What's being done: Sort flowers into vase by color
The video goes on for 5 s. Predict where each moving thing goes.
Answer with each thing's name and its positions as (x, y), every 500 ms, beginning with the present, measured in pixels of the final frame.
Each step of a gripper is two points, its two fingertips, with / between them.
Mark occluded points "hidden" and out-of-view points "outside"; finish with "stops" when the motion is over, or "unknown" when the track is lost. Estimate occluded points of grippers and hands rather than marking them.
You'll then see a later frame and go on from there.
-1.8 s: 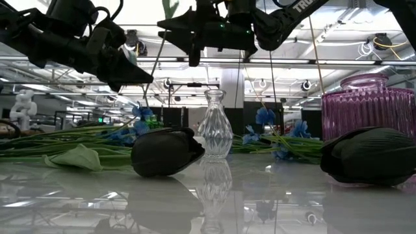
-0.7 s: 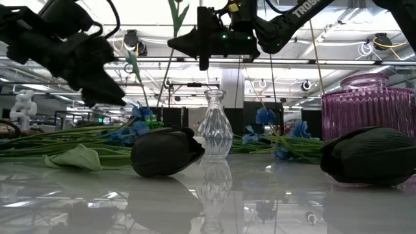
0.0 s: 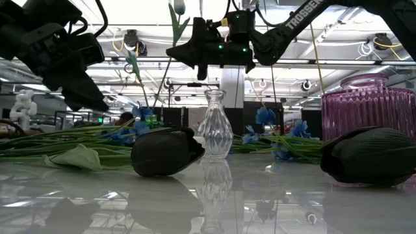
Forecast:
pale blue-white tulip: (173, 43) (170, 49) (174, 56) (178, 63) (182, 69) (180, 67) (179, 66) stops
blue flower bunch: (83, 136) (83, 136) (83, 136) (83, 136) (83, 136) (83, 136) (82, 136) (81, 136) (80, 137) (79, 138) (77, 113)
robot's left gripper: (107, 107)/(101, 98) (109, 107)/(104, 99) (112, 106)/(107, 99) (119, 98)/(114, 89) (120, 81)/(116, 69) (110, 69)/(104, 56) (112, 86)/(104, 72) (74, 125)/(65, 121) (70, 121)/(64, 118) (70, 144)/(67, 146) (70, 117)/(69, 117)
robot's right gripper: (169, 51)/(169, 51) (167, 57)/(167, 57) (166, 64)/(169, 68) (169, 66)/(175, 78) (188, 63)/(195, 75) (210, 53)/(216, 64) (238, 51)/(243, 60) (243, 30)/(248, 44) (259, 9)/(257, 28) (252, 6)/(254, 20) (247, 0)/(249, 15)

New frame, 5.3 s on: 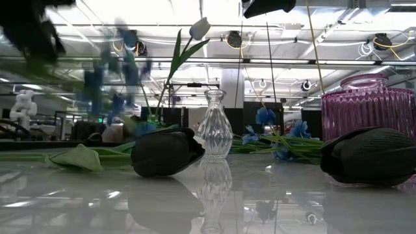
blue flower bunch: (77, 79) hidden hidden hidden hidden hidden hidden hidden (357, 23) (343, 24) (328, 25)
robot's left gripper: (56, 47)/(55, 46) outside outside outside outside outside outside outside (121, 6)/outside (122, 4)/outside (122, 4)/outside
robot's right gripper: (243, 2)/(246, 17) outside/(234, 11) outside outside outside outside outside outside outside outside/(342, 2) outside/(377, 30)

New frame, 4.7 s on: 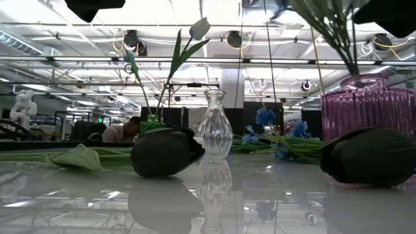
blue flower bunch: (330, 25) (326, 25) (316, 25) (311, 25) stops
robot's left gripper: (122, 4)/outside (122, 4)/outside (124, 16)/outside (135, 24)/(117, 5) (135, 24)/(117, 4) (135, 24)/(117, 4) outside outside outside outside outside
robot's right gripper: outside/(355, 20) outside/(399, 59) (415, 119)/(400, 118) (411, 147)/(398, 141) (402, 166)/(398, 162) (386, 122)/(386, 122) outside outside outside outside outside

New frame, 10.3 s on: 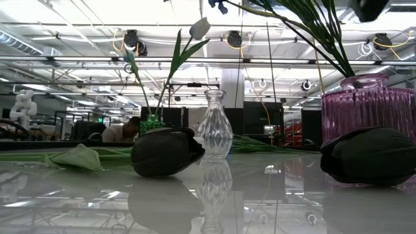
blue flower bunch: (333, 12) (346, 19) (339, 22) (336, 21) (325, 24) (321, 25) (319, 25) (317, 25) stops
robot's right gripper: outside outside outside outside/(327, 6) outside/(341, 29) (334, 18)/(328, 42) (328, 32)/(327, 33) (335, 27)/(335, 28) (338, 11)/(331, 31) (320, 6)/(314, 42) (315, 18)/(314, 21)

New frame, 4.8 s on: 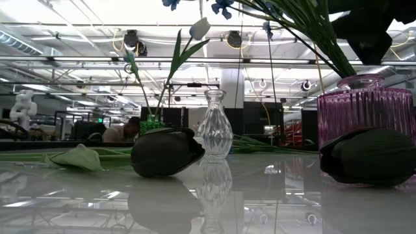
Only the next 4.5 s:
blue flower bunch: (313, 25) (317, 21) (328, 21) (327, 23) (322, 25) stops
robot's left gripper: outside outside outside outside outside outside (102, 3)/outside (98, 9)/outside (108, 27)/(98, 16) (111, 28)/(103, 18)
robot's right gripper: (315, 15)/(312, 33) (318, 8)/(318, 9) outside (345, 4)/(341, 14) (346, 48)/(340, 61) (303, 105)/(306, 102) (286, 117)/(286, 114) (279, 138)/(278, 136) (273, 148)/(272, 145) (273, 148)/(273, 147)

